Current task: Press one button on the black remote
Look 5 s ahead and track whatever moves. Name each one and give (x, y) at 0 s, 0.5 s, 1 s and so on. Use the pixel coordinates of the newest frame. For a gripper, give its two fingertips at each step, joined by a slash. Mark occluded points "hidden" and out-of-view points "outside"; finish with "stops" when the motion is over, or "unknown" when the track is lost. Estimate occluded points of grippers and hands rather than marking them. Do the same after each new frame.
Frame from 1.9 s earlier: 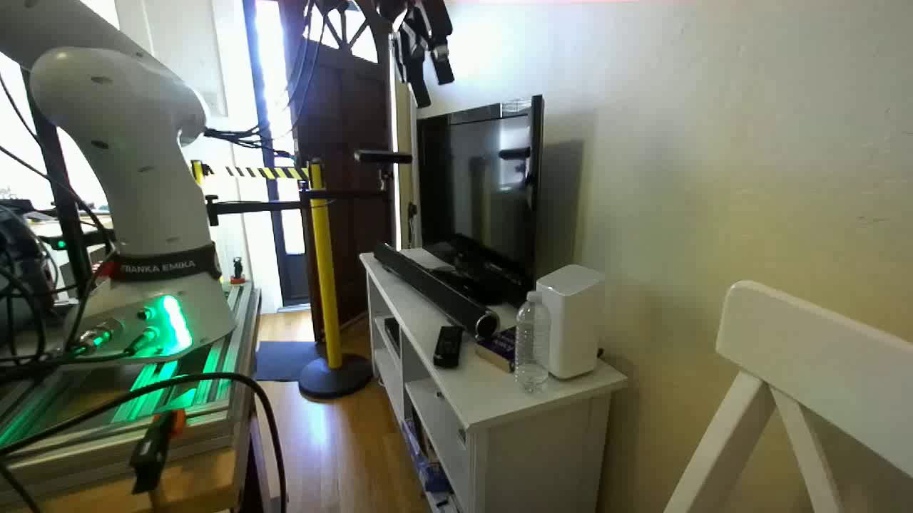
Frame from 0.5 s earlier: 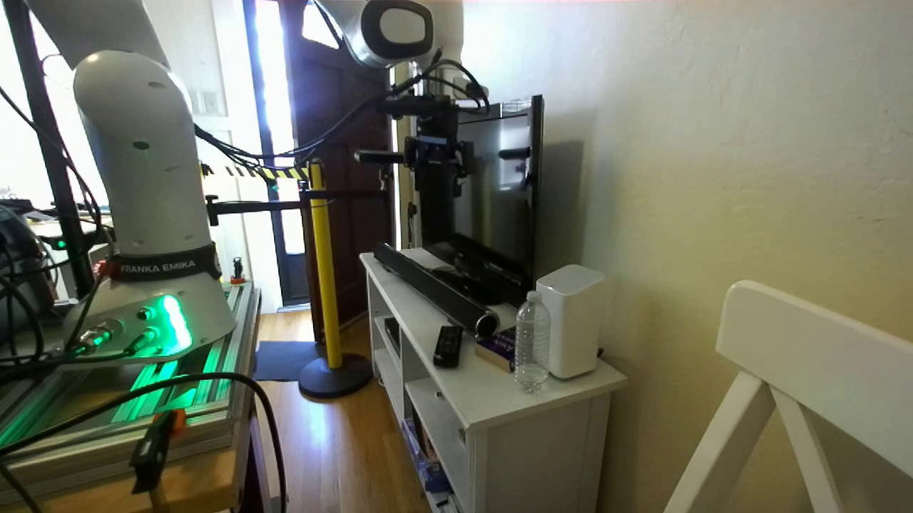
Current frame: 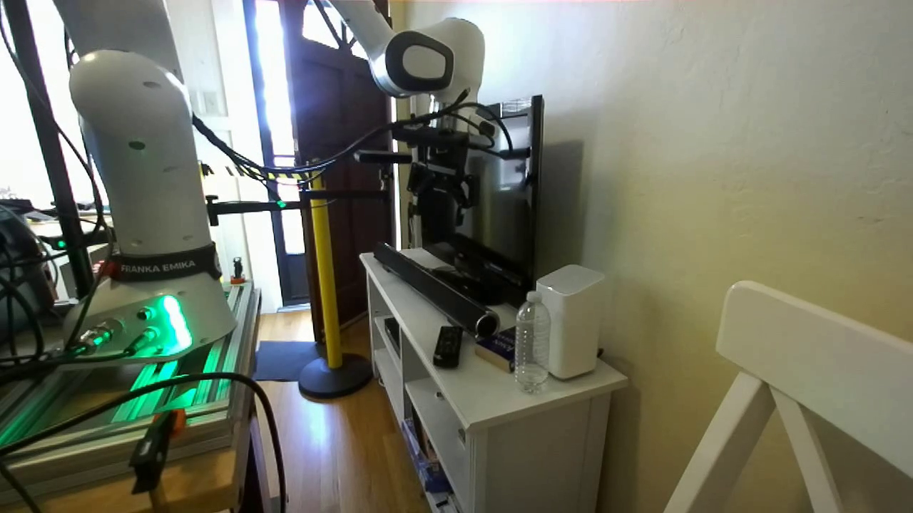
gripper: (458, 225)/(422, 215) (454, 241)/(419, 231) (449, 271)/(421, 264) (450, 294)/(439, 292) (447, 294)/(445, 293) (457, 305)/(457, 305) (451, 309)/(451, 309) (452, 311)/(452, 311) (445, 320)/(445, 320) (448, 328)/(448, 328) (455, 318)/(455, 318)

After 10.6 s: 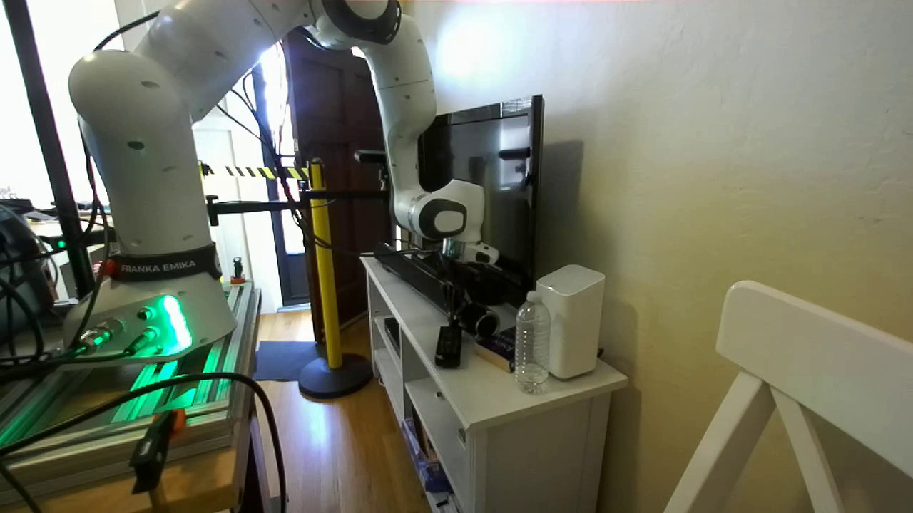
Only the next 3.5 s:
gripper: (454, 325)/(454, 325) (453, 326)/(453, 326) (452, 328)/(451, 327) (451, 326)/(451, 326) (444, 324)/(444, 323) (446, 307)/(443, 304) (452, 266)/(440, 261) (462, 208)/(441, 203)

